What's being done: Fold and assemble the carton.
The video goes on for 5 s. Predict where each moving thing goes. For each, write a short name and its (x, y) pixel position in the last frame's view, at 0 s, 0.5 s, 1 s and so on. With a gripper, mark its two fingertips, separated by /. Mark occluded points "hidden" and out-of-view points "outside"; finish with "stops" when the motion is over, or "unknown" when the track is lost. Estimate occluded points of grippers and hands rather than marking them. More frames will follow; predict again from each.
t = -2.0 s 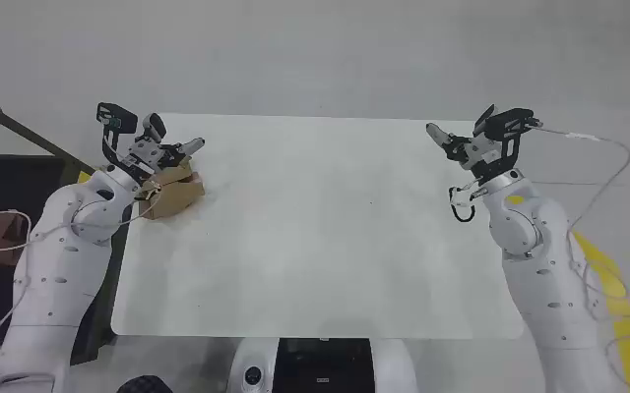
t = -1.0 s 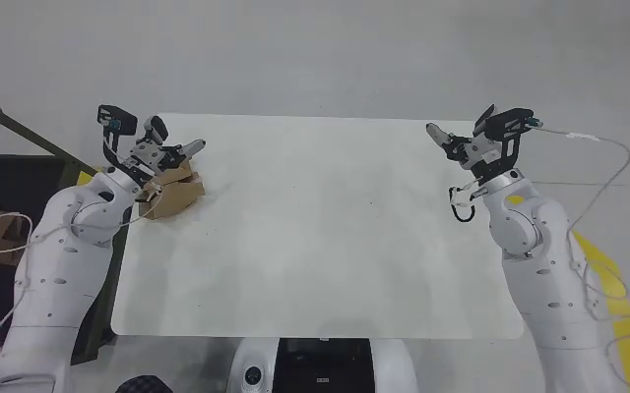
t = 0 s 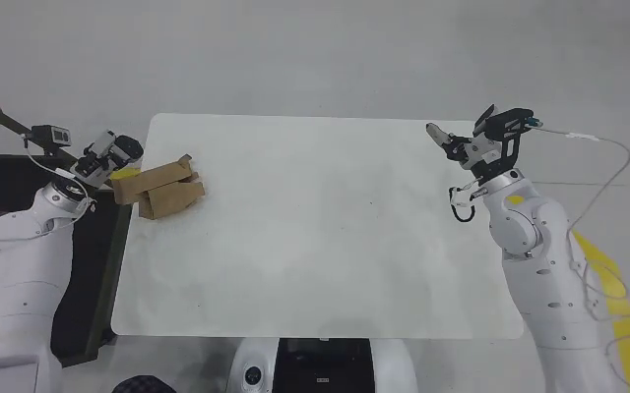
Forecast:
brown cardboard carton: (163, 189) (163, 189) (163, 189) (163, 189) (163, 189) (160, 180) (153, 158) (190, 139) (250, 146) (290, 159) (305, 171)
robot's left gripper: (137, 142)/(110, 134) (93, 161)/(60, 150) (85, 189)/(56, 166) (116, 203)/(103, 174) (122, 192)/(119, 175) (114, 170)/(114, 170) (106, 137)/(106, 137) (149, 103)/(148, 103) (229, 106)/(229, 106) (289, 124)/(289, 123) (298, 133)/(298, 133)

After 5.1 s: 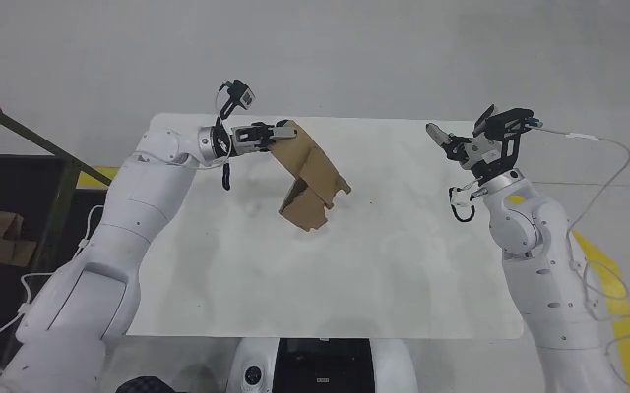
brown cardboard carton: (308, 174) (308, 174) (304, 187) (307, 190) (308, 193) (307, 196) (306, 199) (317, 184) (341, 156) (353, 144) (351, 146)
robot's left gripper: (298, 133)/(298, 133) (298, 133)/(298, 133) (292, 142)/(292, 141) (295, 142)/(294, 141) (302, 144)/(301, 144) (300, 145)/(300, 144) (297, 147)/(297, 146) (287, 144)/(267, 117) (288, 161)/(262, 132) (313, 182)/(296, 159) (326, 178)/(315, 163)
robot's right gripper: (424, 129)/(478, 108) (423, 131)/(476, 112) (384, 183)/(409, 160) (356, 221)/(360, 194) (345, 234)/(339, 207) (340, 223)/(332, 205) (332, 216)/(331, 213) (341, 205)/(340, 205) (364, 170)/(364, 170) (373, 164)/(372, 164) (365, 169)/(365, 169)

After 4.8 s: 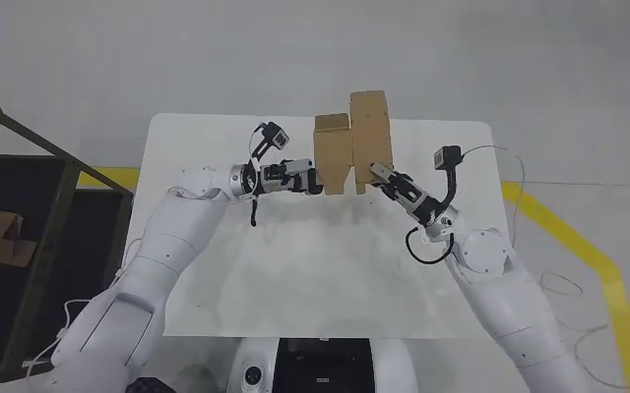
brown cardboard carton: (354, 143) (346, 149) (342, 150) (333, 194) (338, 212) (346, 196) (354, 181) (361, 169) (357, 174) (352, 171) (333, 183)
robot's left gripper: (323, 182)/(309, 164) (329, 170)/(325, 163) (322, 167)/(322, 167) (311, 200)/(311, 200) (312, 215)/(312, 215) (310, 213)/(310, 211) (301, 174)/(283, 156) (315, 168)/(303, 156) (325, 168)/(317, 159) (325, 161)/(325, 161) (306, 168)/(306, 168)
robot's right gripper: (370, 164)/(370, 164) (363, 170)/(363, 170) (382, 165)/(377, 172) (378, 191)/(368, 193) (365, 196)/(355, 198) (353, 196)/(353, 196) (371, 165)/(371, 166) (376, 171)/(376, 171) (370, 174)/(370, 174) (366, 176)/(366, 176) (389, 179)/(382, 185)

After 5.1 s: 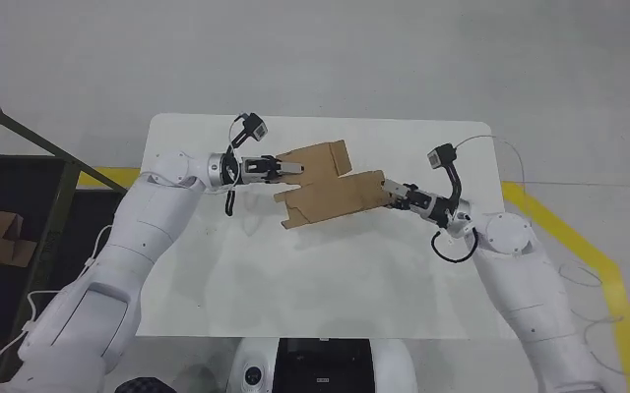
robot's left gripper: (304, 170)/(304, 170) (308, 181)/(308, 181) (307, 181)/(307, 181) (307, 181)/(307, 181) (303, 176)/(301, 170) (294, 175)/(280, 158) (293, 173)/(280, 156) (294, 173)/(283, 156) (296, 170)/(295, 163) (299, 168)/(299, 168) (300, 171)/(300, 171)
robot's right gripper: (384, 184)/(377, 190) (375, 195)/(364, 198) (358, 200)/(354, 202) (351, 204)/(350, 204) (353, 198)/(353, 198) (353, 200)/(353, 200) (348, 204)/(348, 204) (345, 206)/(345, 206) (345, 204)/(345, 204) (347, 202)/(347, 202) (373, 178)/(375, 178)

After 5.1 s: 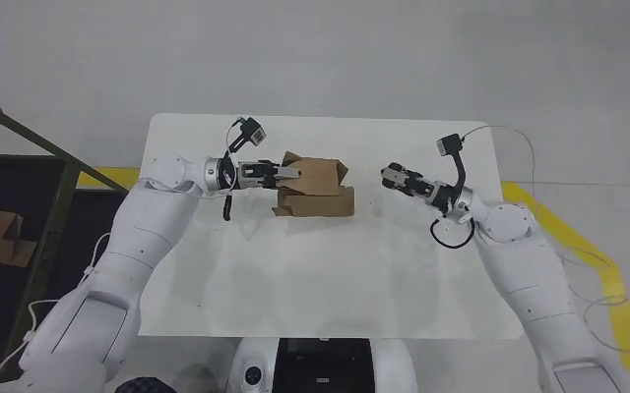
brown cardboard carton: (315, 185) (320, 192) (325, 200) (330, 207) (334, 207) (337, 206) (338, 208) (340, 209) (341, 207) (336, 215) (335, 223)
robot's left gripper: (302, 174)/(302, 174) (309, 184)/(309, 184) (310, 187)/(310, 187) (311, 194)/(310, 194) (311, 196)/(311, 195) (305, 197)/(286, 176) (314, 206)/(289, 181) (324, 203)/(303, 177) (309, 189)/(282, 160) (306, 187)/(280, 158) (313, 195)/(292, 164)
robot's right gripper: (383, 173)/(383, 172) (372, 195)/(360, 193) (358, 196)/(347, 195) (345, 197)/(337, 199) (335, 202)/(335, 202) (337, 201)/(337, 201) (334, 203)/(334, 203) (334, 207)/(334, 207) (342, 200)/(342, 200) (333, 218)/(333, 218) (330, 224)/(330, 224)

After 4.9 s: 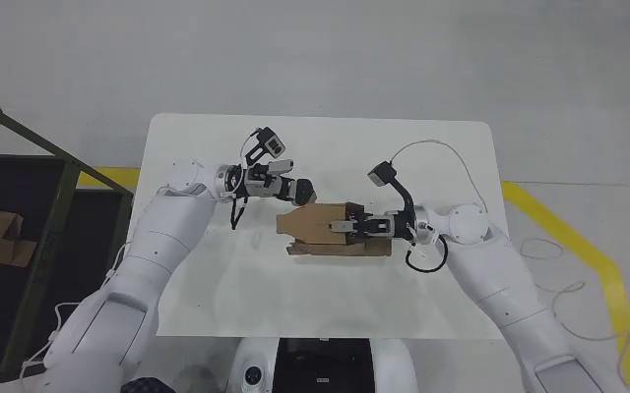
brown cardboard carton: (333, 228) (345, 202) (350, 194) (349, 186) (351, 182) (355, 184) (345, 197) (342, 203) (338, 207) (335, 209) (352, 183)
robot's left gripper: (313, 195)/(291, 164) (313, 195)/(292, 165) (320, 209)/(301, 179) (326, 215)/(311, 186) (324, 207)/(306, 178) (299, 183)/(270, 151) (307, 190)/(281, 156) (316, 198)/(293, 166) (319, 200)/(297, 169) (320, 199)/(297, 168) (314, 198)/(289, 167)
robot's right gripper: (329, 226)/(329, 226) (343, 199)/(343, 199) (350, 185)/(350, 185) (345, 187)/(345, 187) (345, 185)/(345, 185) (359, 180)/(358, 180) (347, 199)/(347, 199) (341, 206)/(341, 206) (338, 211)/(338, 211) (335, 212)/(335, 212) (355, 186)/(355, 186)

